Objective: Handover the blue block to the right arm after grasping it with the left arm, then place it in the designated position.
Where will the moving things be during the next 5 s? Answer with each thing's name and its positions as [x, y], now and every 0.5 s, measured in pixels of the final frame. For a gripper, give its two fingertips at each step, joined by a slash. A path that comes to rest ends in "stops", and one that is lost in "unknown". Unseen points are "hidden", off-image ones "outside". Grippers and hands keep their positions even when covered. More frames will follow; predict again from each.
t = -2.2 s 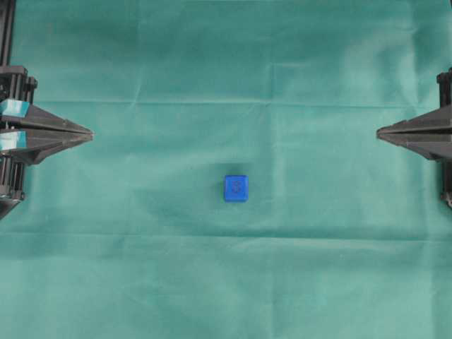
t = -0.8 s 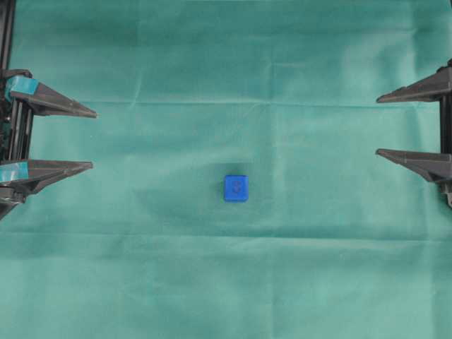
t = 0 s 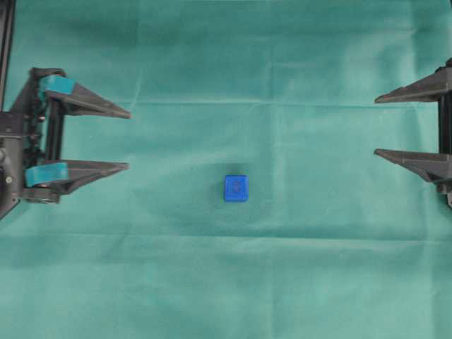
robot's left gripper: [133, 107]/[126, 173] [197, 108]/[193, 175] [252, 111]/[250, 178] [254, 117]/[252, 182] [256, 131]/[255, 191] [251, 136]/[250, 195] [252, 136]/[250, 195] [251, 136]/[250, 195] [251, 138]/[249, 197] [250, 149]/[249, 204] [249, 162]/[249, 211]
robot's right gripper: [387, 158]/[383, 93] [385, 158]/[381, 94] [383, 158]/[379, 94] [383, 158]/[379, 94] [382, 158]/[379, 94] [380, 159]/[377, 95] stops

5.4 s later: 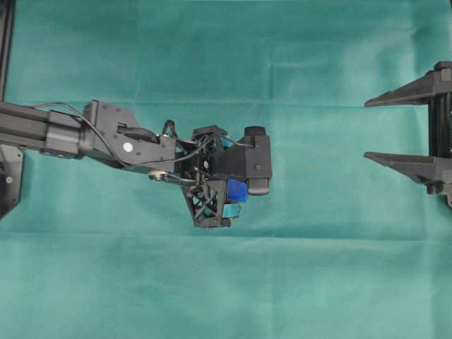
blue block: [236, 188] [236, 188] [236, 188] [236, 189] [236, 183] [236, 178] [238, 164] [235, 156] [234, 155] [234, 155] [233, 151]
robot's left gripper: [245, 167]/[246, 214] [244, 171]/[245, 216] [243, 183]/[244, 204] [243, 183]/[244, 204] [241, 179]/[242, 201] [243, 167]/[243, 192] [249, 151]/[249, 179] [246, 141]/[246, 171] stops

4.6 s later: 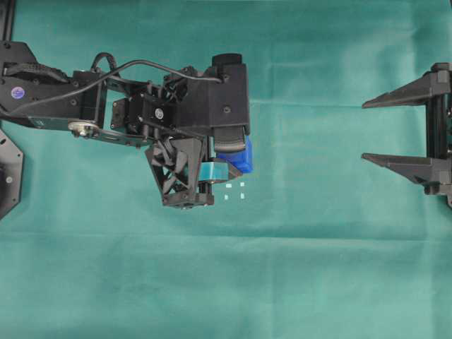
blue block: [234, 155] [232, 150] [231, 145] [229, 142] [228, 141] stops
robot's left gripper: [243, 142]/[244, 171] [245, 142]/[246, 171] [243, 134]/[243, 165] [238, 130]/[237, 161] stops
robot's right gripper: [373, 162]/[370, 99] [373, 162]/[370, 99] [373, 162]/[370, 99] [373, 162]/[370, 99] [373, 162]/[370, 99] [373, 165]/[372, 98] [368, 168]/[377, 109] [360, 165]/[370, 127] [355, 164]/[366, 127] [355, 164]/[366, 127] [347, 164]/[356, 126]

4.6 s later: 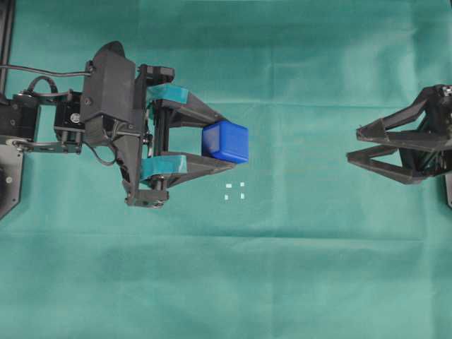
blue block: [225, 142] [225, 142] [222, 142] [221, 142] [221, 142] [220, 139] [220, 139] [220, 139] [235, 137] [249, 137] [252, 139]
robot's left gripper: [235, 130]/[234, 161] [235, 130]/[234, 161] [233, 130]/[232, 161] [231, 130]/[230, 161] [231, 130]/[230, 161] [231, 128]/[230, 159] [230, 130]/[229, 160] [231, 118]/[228, 184] [216, 118]/[213, 183] [202, 114]/[198, 180] [202, 113]/[198, 179]
robot's right gripper: [355, 164]/[366, 127] [337, 164]/[343, 126] [281, 167]/[277, 130] [237, 168]/[225, 131] [224, 167]/[210, 131] [223, 154]/[210, 129] [223, 154]/[210, 129] [223, 153]/[210, 128] [235, 153]/[224, 127] [254, 154]/[244, 126] [252, 161]/[245, 113]

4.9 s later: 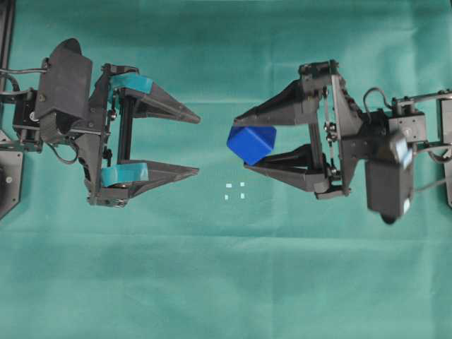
blue block: [251, 141] [254, 134] [256, 132] [256, 132] [256, 132] [257, 133] [264, 137] [270, 140] [263, 147] [246, 166] [231, 182]
robot's right gripper: [252, 161]/[244, 116] [253, 154]/[251, 108] [253, 154]/[252, 107] [253, 155]/[252, 108] [253, 154]/[252, 107] [253, 154]/[252, 108] [263, 155]/[265, 112] [266, 159]/[267, 116] [262, 162]/[263, 120] [237, 185]/[238, 147] [224, 200]/[225, 166]

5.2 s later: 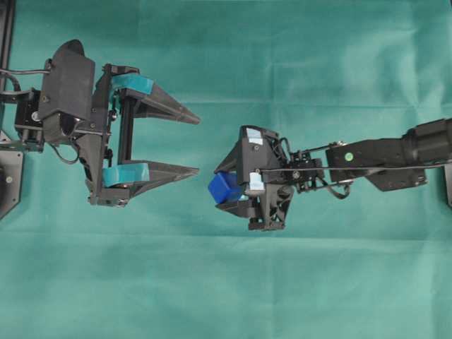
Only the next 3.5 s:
blue block: [225, 187] [221, 191] [222, 191] [227, 193] [237, 195] [241, 196] stops
robot's right gripper: [220, 205]/[221, 172] [216, 208]/[218, 177] [216, 208]/[218, 177] [214, 213]/[217, 172] [214, 206]/[217, 162] [223, 190]/[226, 140] [236, 174]/[240, 118] [243, 168]/[246, 110]

